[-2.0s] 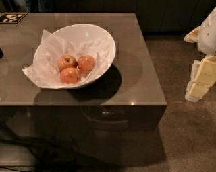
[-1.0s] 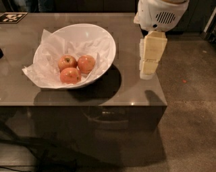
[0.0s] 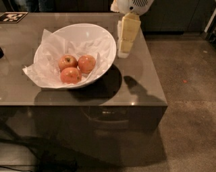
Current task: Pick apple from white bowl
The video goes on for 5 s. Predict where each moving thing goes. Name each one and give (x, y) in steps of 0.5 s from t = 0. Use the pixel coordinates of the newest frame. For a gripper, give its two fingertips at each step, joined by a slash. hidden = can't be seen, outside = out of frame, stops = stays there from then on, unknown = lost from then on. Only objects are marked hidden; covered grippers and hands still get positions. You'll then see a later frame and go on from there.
robot gripper: (123, 56)/(112, 9) (114, 49)/(105, 5) (105, 50)/(97, 10) (95, 55)/(89, 20) (92, 57)/(86, 23) (90, 67)/(86, 32) (91, 69)/(87, 34) (92, 67)/(88, 33) (93, 66)/(88, 32) (90, 71)/(86, 38) (87, 76)/(84, 43)

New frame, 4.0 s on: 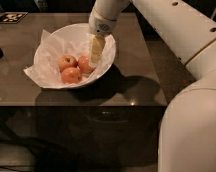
red apple: (87, 64) (87, 64) (87, 64) (87, 64) (87, 64) (86, 64) (86, 65) (89, 65) (93, 62) (88, 63) (86, 66)
robot gripper: (93, 66)/(88, 32) (90, 71)/(86, 38) (87, 76)/(84, 43) (85, 80)/(83, 47) (84, 78)/(82, 50) (82, 75)/(82, 55) (81, 74)/(82, 58) (84, 71)/(85, 57) (89, 66)/(91, 54) (92, 55)/(93, 50) (93, 52)/(93, 48)

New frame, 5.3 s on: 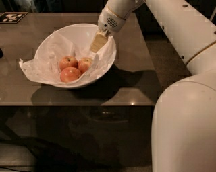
robot gripper: (92, 52)/(93, 48) (92, 52)/(93, 48) (92, 56)/(95, 40) (91, 60)/(96, 31) (88, 60)/(94, 28) (83, 63)/(89, 29) (81, 64)/(87, 30) (83, 59)/(91, 25) (82, 58)/(91, 23) (79, 60)/(89, 25) (77, 65)/(85, 31)

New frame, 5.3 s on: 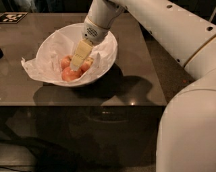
red apple with sticker: (70, 63) (70, 63) (70, 63) (70, 63) (70, 63) (70, 63) (70, 63) (70, 64) (70, 64) (70, 61) (70, 59)
red-yellow apple: (72, 75) (72, 75) (72, 75) (72, 75) (72, 75) (72, 75) (72, 75) (71, 75) (71, 75) (68, 74) (66, 73)
white paper liner: (69, 60) (69, 60) (69, 60) (69, 60) (69, 60) (69, 60) (69, 60) (69, 60) (71, 60) (73, 59) (74, 58)
robot gripper: (74, 69)/(83, 36) (74, 71)/(82, 37) (71, 77)/(78, 43) (70, 82)/(75, 47) (71, 83)/(76, 49) (73, 83)/(78, 49) (80, 78)/(84, 46) (77, 84)/(81, 52) (77, 84)/(80, 58) (78, 81)/(80, 63) (78, 80)/(80, 65)

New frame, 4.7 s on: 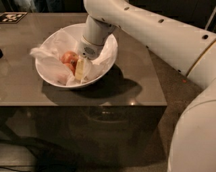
red apple: hidden hidden hidden hidden hidden hidden hidden (81, 58) (79, 51) (76, 42) (72, 30)
red apple with sticker: (70, 59) (70, 59) (72, 60) (75, 61) hidden hidden hidden (81, 62) stops
robot gripper: (78, 80)/(80, 65) (78, 80)/(80, 65) (77, 77)/(79, 63) (74, 73)/(76, 59) (72, 71)/(74, 57) (72, 70)/(74, 56) (72, 70)/(75, 56) (71, 68)/(74, 53) (68, 58)/(71, 44) (65, 49)/(68, 35) (59, 37)/(63, 23)

